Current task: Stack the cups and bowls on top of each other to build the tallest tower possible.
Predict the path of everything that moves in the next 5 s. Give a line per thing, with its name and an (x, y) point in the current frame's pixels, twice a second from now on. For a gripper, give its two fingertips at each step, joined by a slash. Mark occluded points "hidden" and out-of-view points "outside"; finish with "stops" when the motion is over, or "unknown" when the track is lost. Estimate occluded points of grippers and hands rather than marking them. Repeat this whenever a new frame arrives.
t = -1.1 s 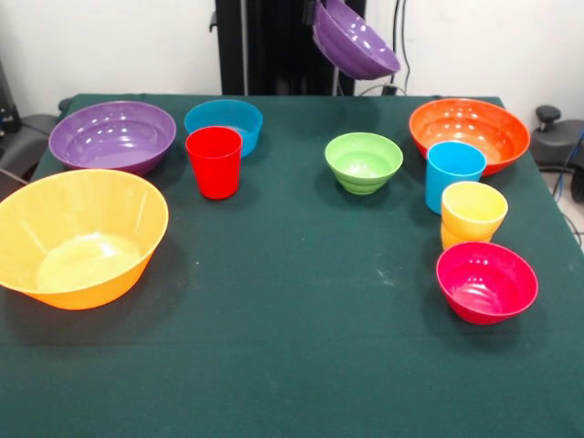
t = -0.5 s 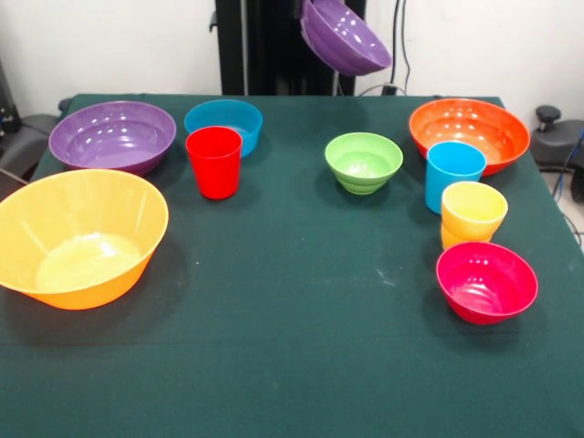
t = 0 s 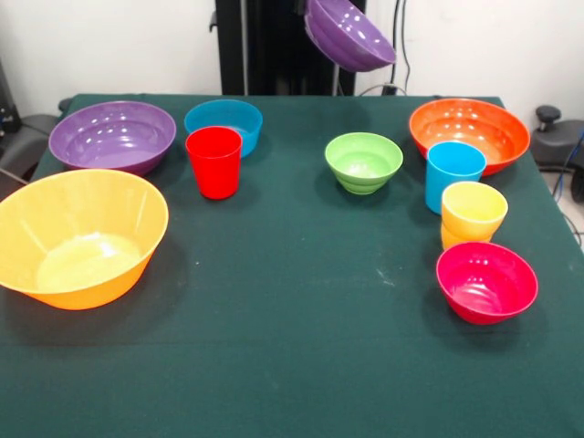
purple bowl: (349, 32) (352, 30) (353, 30) (356, 30) (359, 31) (362, 32) (364, 33) (367, 36) (365, 42) (361, 53) (358, 64)
gripper: (310, 14)/(310, 14) (313, 12)/(313, 12) (313, 12)/(313, 12) (317, 12)/(317, 12) (320, 15)/(320, 15) (324, 17)/(324, 17) (323, 18)/(323, 18) (327, 22)/(327, 22) (323, 29)/(323, 29) (318, 42)/(318, 42) (313, 51)/(313, 51)

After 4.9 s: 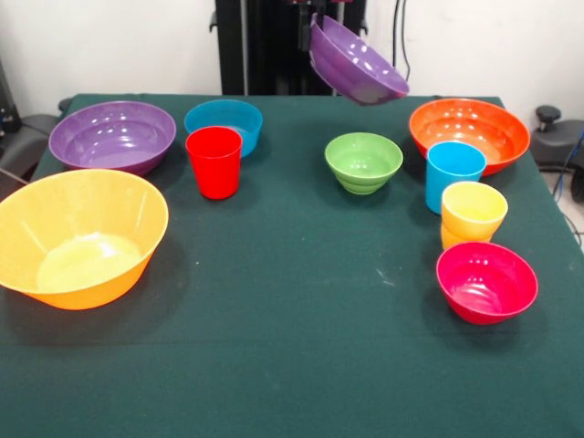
purple bowl: (358, 62) (358, 69) (361, 78) (363, 85) (363, 88) (364, 88) (366, 86) (362, 76) (363, 75) (362, 81) (359, 90)
gripper: (315, 49)/(315, 49) (313, 54)/(313, 54) (318, 65)/(318, 65) (319, 74)/(319, 74) (319, 76)/(319, 76) (319, 78)/(319, 78) (320, 76)/(320, 76) (315, 62)/(315, 62) (315, 61)/(315, 61) (315, 68)/(315, 68) (310, 79)/(310, 79)

